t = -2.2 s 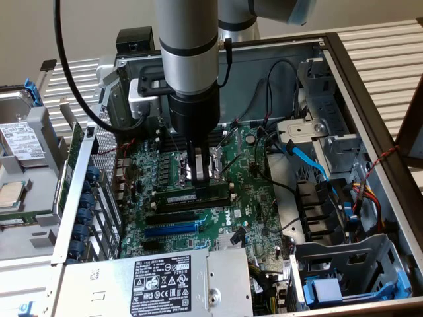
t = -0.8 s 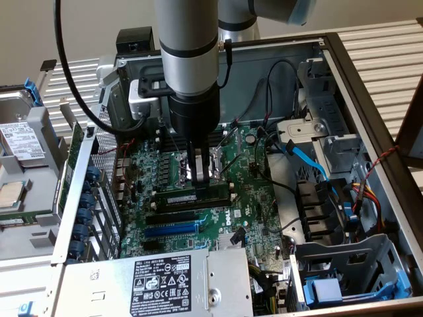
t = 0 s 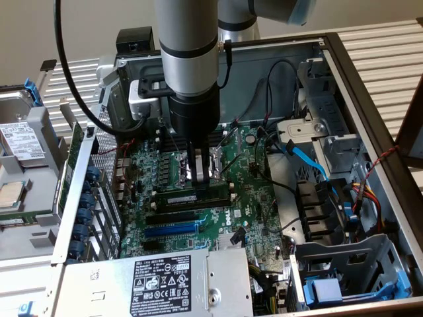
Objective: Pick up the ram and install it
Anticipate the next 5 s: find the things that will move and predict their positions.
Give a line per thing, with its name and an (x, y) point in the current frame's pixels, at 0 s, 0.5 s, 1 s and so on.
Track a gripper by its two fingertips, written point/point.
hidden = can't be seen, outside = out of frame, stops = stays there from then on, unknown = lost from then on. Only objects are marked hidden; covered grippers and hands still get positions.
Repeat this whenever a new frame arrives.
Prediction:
black robot gripper: (202, 198)/(202, 195) (202, 197)/(202, 193) (202, 196)/(201, 191) (202, 195)/(201, 190) (202, 195)/(201, 189) (202, 194)/(201, 188) (201, 194)/(201, 188) (201, 193)/(200, 187) (199, 191)/(199, 186) (197, 189)/(197, 184) (196, 188)/(196, 183)

